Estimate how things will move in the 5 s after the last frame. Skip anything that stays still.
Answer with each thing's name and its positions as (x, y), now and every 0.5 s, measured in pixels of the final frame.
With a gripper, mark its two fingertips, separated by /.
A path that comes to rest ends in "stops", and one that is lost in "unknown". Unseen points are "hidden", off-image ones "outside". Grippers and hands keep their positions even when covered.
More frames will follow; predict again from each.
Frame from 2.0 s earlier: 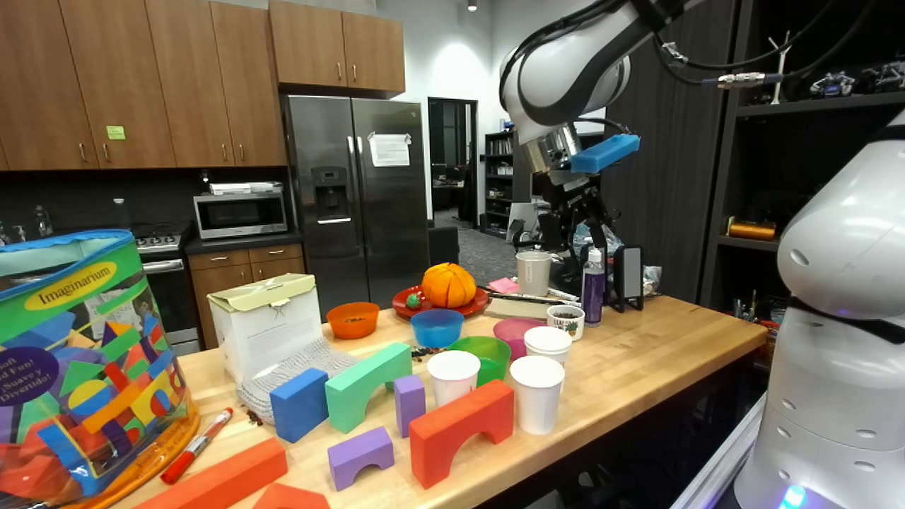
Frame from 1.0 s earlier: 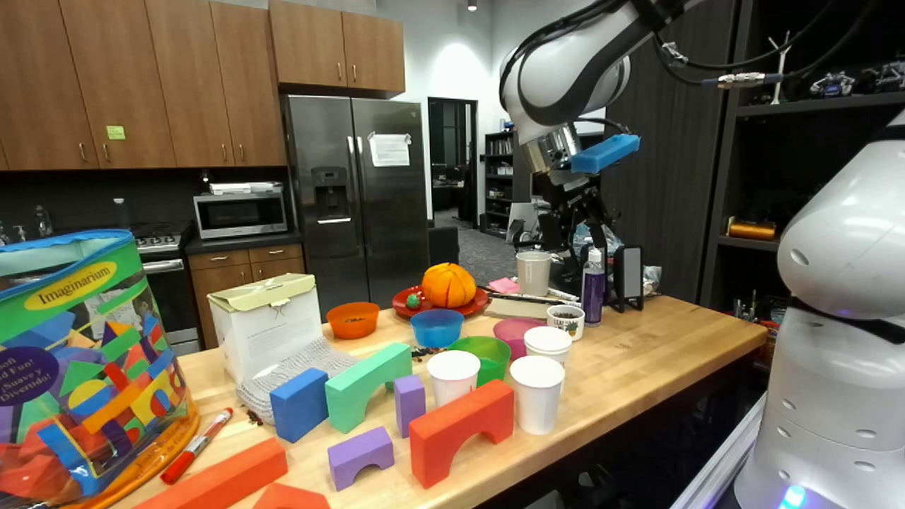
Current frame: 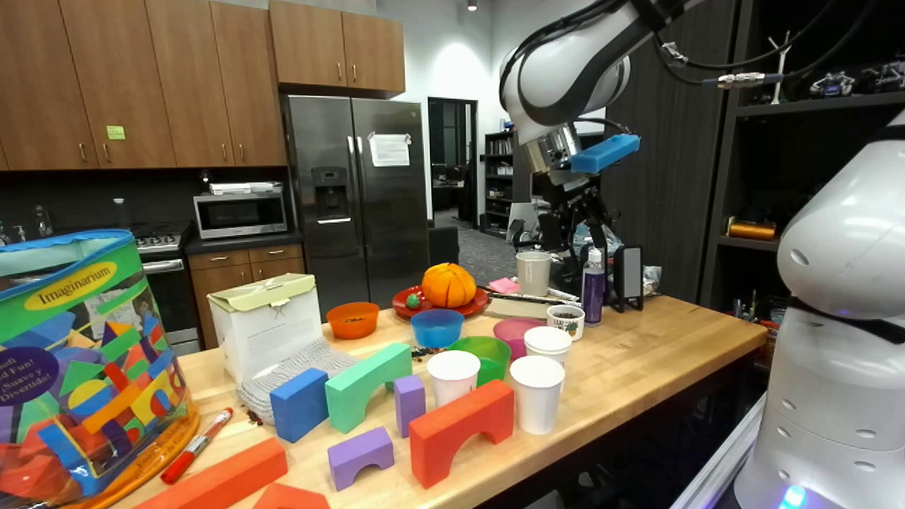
gripper: (601, 249)/(575, 270) (599, 249)/(574, 270) (579, 256)/(554, 275) (560, 283)/(538, 303) (535, 298)/(513, 317) (519, 306)/(498, 325) (517, 312)/(498, 333) (517, 313)/(498, 334) (500, 305)/(487, 330) (481, 314)/(478, 341) (477, 330)/(479, 357)

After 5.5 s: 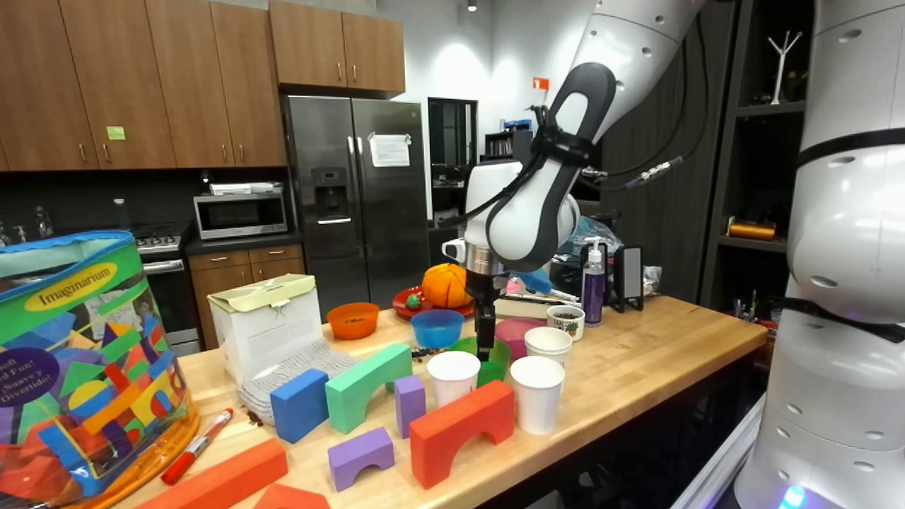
green plastic bowl: (478, 361) (478, 361) (478, 361) (478, 362) (478, 362) (477, 361) (475, 357) (472, 348) (465, 333) (453, 317) (440, 306)
gripper: (480, 333)/(482, 359) (483, 333)/(485, 358) (479, 328)/(481, 352) (478, 332)/(479, 355) (477, 343)/(478, 357) (475, 346)/(475, 349) (473, 341)/(473, 342) (471, 331)/(471, 332) (466, 315)/(466, 316) (458, 302)/(458, 303) (450, 293)/(450, 294)

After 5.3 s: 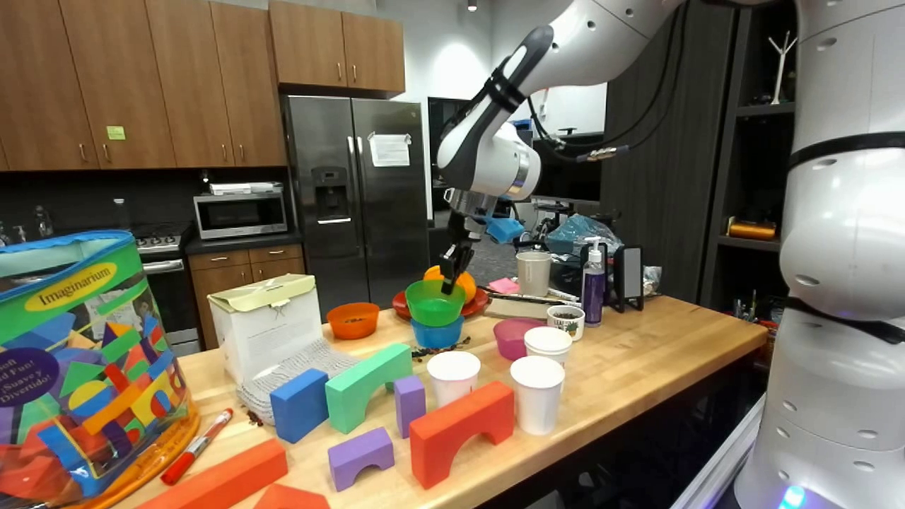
green plastic bowl: (434, 303) (433, 300) (431, 297) (434, 304) (436, 310) (438, 318) (437, 326) stops
gripper: (447, 293)/(446, 294) (448, 289)/(447, 289) (449, 289)/(448, 290) (448, 295)/(447, 295) (451, 303)/(450, 303) (454, 307)/(451, 308) (457, 299)/(442, 304) (461, 289)/(440, 298) (479, 297)/(466, 312) (508, 304)/(509, 327) (520, 307)/(523, 331)

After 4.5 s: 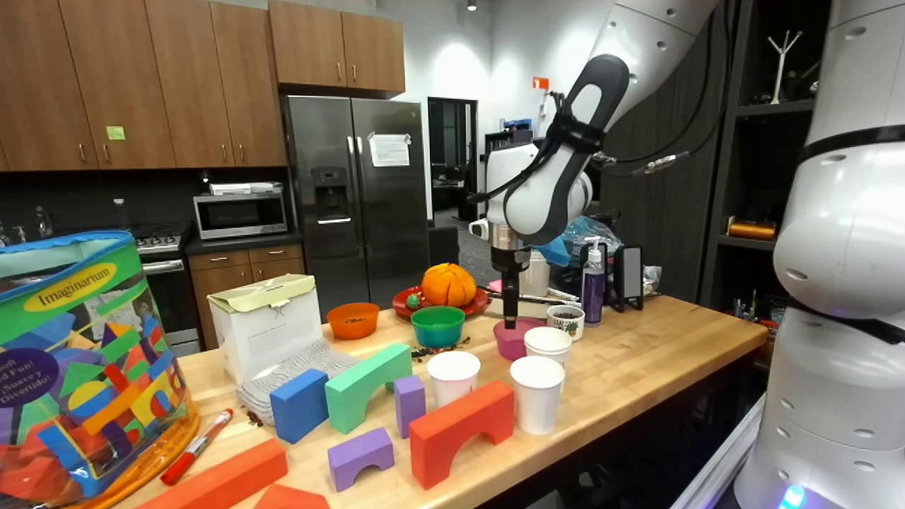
pink plastic bowl: (519, 339) (519, 339) (519, 339) (519, 339) (519, 339) (519, 339) (518, 340) (517, 340) (515, 337) (511, 329) (493, 313)
gripper: (509, 304)/(510, 328) (520, 307)/(523, 331) (529, 306)/(531, 329) (530, 312)/(532, 335) (528, 317)/(528, 338) (528, 319)/(528, 340) (525, 327)/(525, 337) (521, 328)/(521, 330) (516, 323)/(516, 324) (510, 312)/(510, 313) (493, 296)/(493, 297)

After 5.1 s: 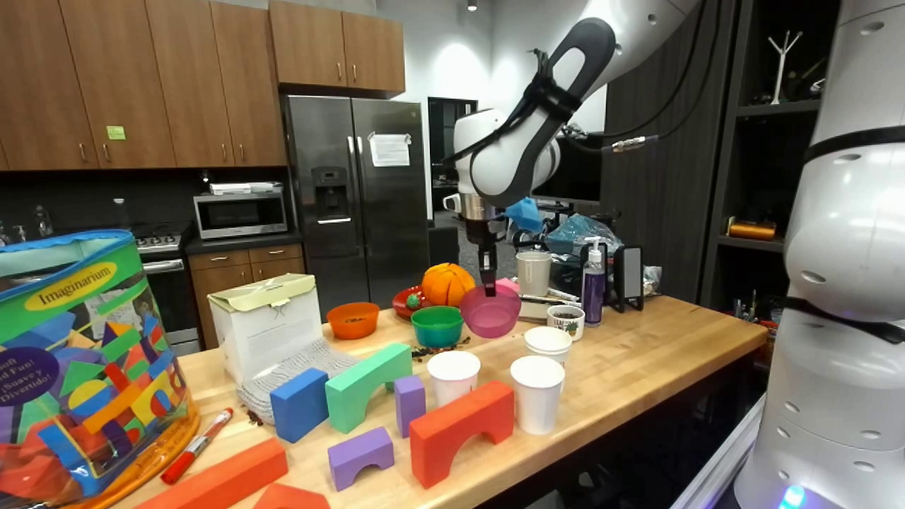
pink plastic bowl: (491, 311) (470, 304) (449, 297) (434, 292) (428, 291) (430, 293) (434, 297) (438, 300) (438, 303) (437, 307) (437, 313)
gripper: (491, 294)/(491, 295) (472, 288)/(471, 289) (456, 283)/(455, 283) (443, 285)/(443, 285) (441, 286)/(441, 286) (447, 288)/(446, 288) (453, 289)/(452, 290) (457, 294)/(456, 294) (456, 300)/(455, 300) stops

